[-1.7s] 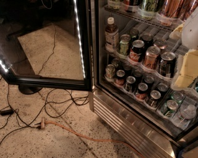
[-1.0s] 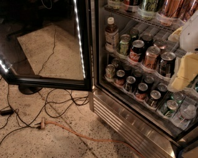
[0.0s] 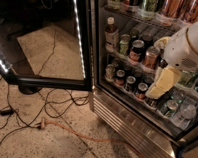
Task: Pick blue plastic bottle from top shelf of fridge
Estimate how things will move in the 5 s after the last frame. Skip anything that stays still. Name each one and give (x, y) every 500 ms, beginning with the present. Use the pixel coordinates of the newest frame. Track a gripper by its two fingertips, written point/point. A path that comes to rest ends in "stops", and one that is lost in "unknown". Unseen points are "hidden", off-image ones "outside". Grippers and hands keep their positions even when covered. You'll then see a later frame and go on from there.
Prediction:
gripper with yellow fingers: (147, 95)/(154, 44) (139, 95)/(149, 43) (130, 99)/(140, 47) (115, 105)/(128, 52) (94, 108)/(114, 54) (79, 103)/(101, 53) (74, 99)/(96, 55) (70, 94)/(94, 56) (67, 87)/(96, 54) (68, 85)/(97, 54) (72, 81)/(101, 55)

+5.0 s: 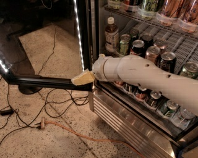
gripper with yellow fingers: (72, 81)/(101, 55) (72, 71)/(103, 49) (73, 65)/(105, 44) (74, 64)/(106, 45) (77, 62)/(110, 46) (79, 59)/(113, 46) (78, 55)/(113, 44) (78, 52)/(113, 42) (77, 51)/(113, 42) (78, 50)/(114, 42) (83, 48)/(117, 41)

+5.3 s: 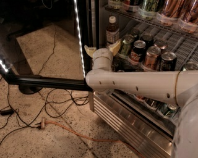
gripper with yellow fingers: (85, 46)/(120, 40) (91, 45)/(127, 39) (89, 48)/(124, 40) (88, 50)/(116, 42) (87, 52)/(109, 44) (86, 51)/(111, 43) (85, 50)/(111, 43) (86, 49)/(112, 43) (88, 47)/(114, 43) (89, 46)/(116, 42) (90, 45)/(116, 42)

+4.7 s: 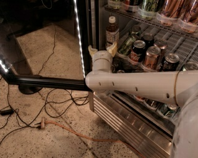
tea bottle with white cap: (112, 35) (112, 35) (112, 34) (113, 34) (113, 34) (112, 34) (110, 35) (108, 35) (111, 35) (113, 33) (114, 30)
gripper with yellow fingers: (90, 46)/(116, 42) (91, 45)/(116, 42) (92, 43)/(118, 41) (94, 41)/(119, 40) (95, 40)/(120, 39) (95, 40)/(119, 39) (97, 40)/(117, 39) (101, 39)/(116, 38) (104, 37)/(118, 37) (106, 35)/(120, 35) (107, 33)/(119, 34)

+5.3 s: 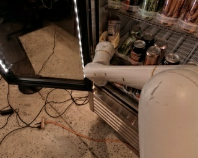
tea bottle with white cap: (114, 28) (117, 34) (119, 39) stops
gripper with yellow fingers: (106, 31)/(118, 32) (113, 30)/(115, 29) (115, 31)/(117, 31) (112, 33)/(114, 32) (107, 33)/(117, 31) (102, 34)/(127, 29) (105, 34)/(153, 24) (109, 35)/(161, 23) (110, 35)/(162, 21) (103, 11)/(156, 4) outside

